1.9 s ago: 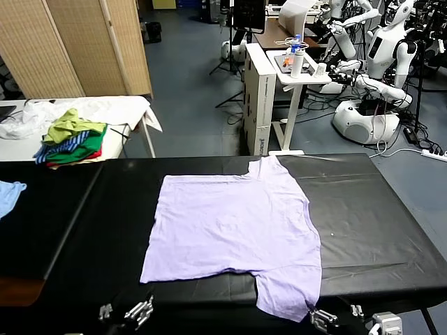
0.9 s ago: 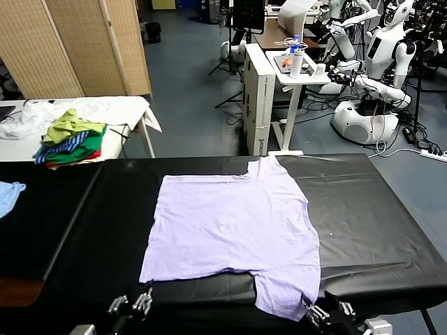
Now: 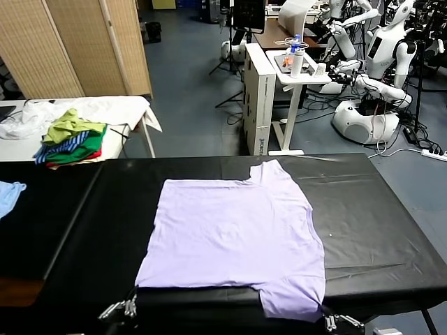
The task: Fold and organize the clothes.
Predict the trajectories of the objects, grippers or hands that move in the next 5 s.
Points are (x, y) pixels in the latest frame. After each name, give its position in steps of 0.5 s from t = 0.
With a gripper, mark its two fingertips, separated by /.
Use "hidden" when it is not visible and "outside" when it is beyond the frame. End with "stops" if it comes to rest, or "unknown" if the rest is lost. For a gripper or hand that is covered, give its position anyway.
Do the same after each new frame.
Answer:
lavender T-shirt: (241, 237) (238, 234) (232, 224) (230, 219) (230, 217) (230, 216) (230, 216) (230, 218) (230, 226) (231, 232) (231, 233)
robot's left gripper: (136, 284)/(139, 284) (137, 258)/(139, 257) (140, 242)/(142, 241) (143, 240)/(146, 239) (139, 238)/(152, 236) (129, 250)/(157, 245) (133, 254)/(152, 250) (139, 258)/(142, 257) (131, 276)/(134, 276) (113, 282)/(139, 278) (120, 237)/(149, 232)
robot's right gripper: (313, 297)/(310, 297) (308, 244)/(306, 244) (289, 217)/(287, 217) (292, 218)/(290, 218) (302, 221)/(282, 224) (324, 240)/(297, 244) (312, 248)/(304, 250) (312, 253)/(310, 254) (315, 269)/(312, 270) (329, 263)/(300, 271) (328, 217)/(300, 221)

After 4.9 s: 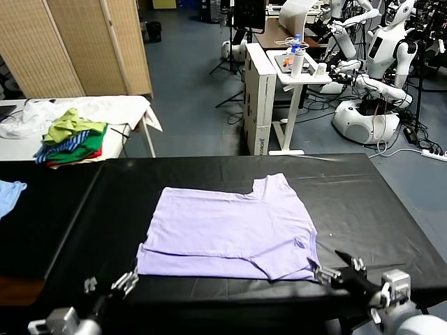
lavender T-shirt: (231, 233) (231, 233) (231, 233) (231, 233) (231, 233) (231, 233) (229, 232) (226, 233) (224, 236) (223, 241) (223, 246)
robot's left gripper: (116, 248)/(146, 243) (131, 209)/(155, 204) (145, 193)/(168, 190) (154, 182)/(176, 181) (157, 186)/(179, 185) (170, 186)/(173, 186) (166, 183)/(168, 183) (149, 193)/(152, 193) (150, 207)/(152, 207) (145, 225)/(147, 225) (142, 240)/(144, 240)
robot's right gripper: (333, 225)/(304, 230) (309, 195)/(284, 199) (307, 186)/(283, 189) (306, 186)/(282, 187) (302, 189)/(282, 190) (295, 190)/(286, 190) (288, 180)/(286, 180) (293, 185)/(291, 185) (296, 201)/(293, 202) (303, 224)/(301, 224) (298, 237)/(296, 238)

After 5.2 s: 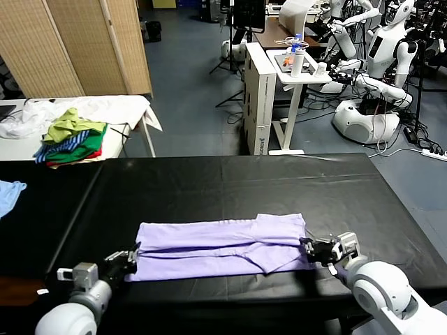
lavender T-shirt: (223, 248) (222, 248) (222, 248) (222, 248) (222, 248) (221, 248) (220, 248) (220, 248) (220, 248) (208, 249) (193, 249)
robot's left gripper: (142, 244)/(144, 244) (116, 249)/(145, 249) (121, 228)/(149, 226) (131, 230)/(156, 227) (141, 228)/(151, 227) (144, 227)/(147, 227) (117, 231)/(144, 228) (121, 250)/(148, 243) (130, 254)/(148, 248) (137, 250)/(141, 249) (83, 250)/(87, 250)
robot's right gripper: (295, 240)/(293, 241) (314, 229)/(288, 237) (314, 211)/(289, 213) (304, 215)/(282, 215) (298, 217)/(286, 217) (295, 216)/(288, 216) (320, 210)/(294, 212) (328, 212)/(300, 214) (327, 211)/(300, 213) (327, 210)/(299, 212) (325, 213)/(298, 215)

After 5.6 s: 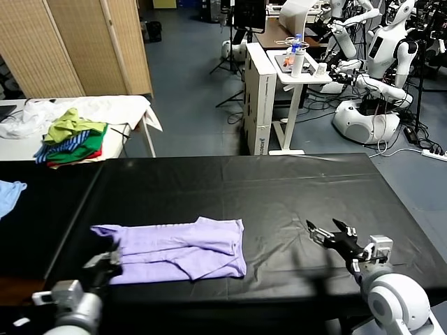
lavender T-shirt: (175, 251) (185, 250) (194, 249) (200, 249) (200, 249) (200, 249) (200, 250) (200, 250) (200, 250) (194, 250) (180, 249)
robot's left gripper: (128, 240)/(132, 240) (194, 235)/(197, 235) (216, 229)/(219, 229) (226, 232)/(229, 232) (225, 233)/(249, 232) (162, 221)/(188, 221) (119, 227)/(149, 225) (122, 237)/(150, 233) (149, 244)/(173, 237) (157, 248)/(174, 240) (161, 243)/(163, 241)
robot's right gripper: (332, 221)/(304, 221) (339, 230)/(310, 230) (336, 232)/(308, 232) (336, 231)/(308, 232) (312, 224)/(286, 230) (265, 220)/(241, 232) (247, 224)/(224, 238) (256, 214)/(232, 224) (289, 209)/(263, 216) (294, 209)/(268, 216) (296, 210)/(269, 216)

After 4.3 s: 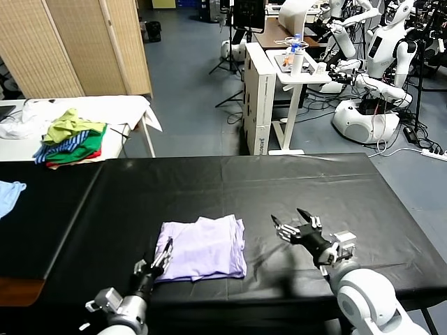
lavender T-shirt: (200, 250) (186, 249) (172, 249) (166, 249) (161, 249) (157, 249) (162, 250) (168, 252) (182, 252) (205, 250) (205, 250)
robot's left gripper: (155, 249)/(176, 240) (164, 245)/(167, 243) (143, 238)/(146, 238) (72, 225)/(76, 225) (102, 217)/(106, 217) (185, 232)/(188, 231) (177, 232)/(205, 233) (146, 235)/(175, 235) (137, 237)/(167, 236) (135, 239)/(164, 236) (126, 246)/(156, 243)
robot's right gripper: (294, 209)/(268, 215) (295, 209)/(269, 216) (299, 211)/(272, 217) (297, 215)/(271, 220) (298, 219)/(272, 224) (299, 223)/(273, 228) (258, 238)/(233, 245) (216, 246)/(193, 255) (216, 250)/(214, 251) (256, 237)/(244, 241) (279, 223)/(254, 232)

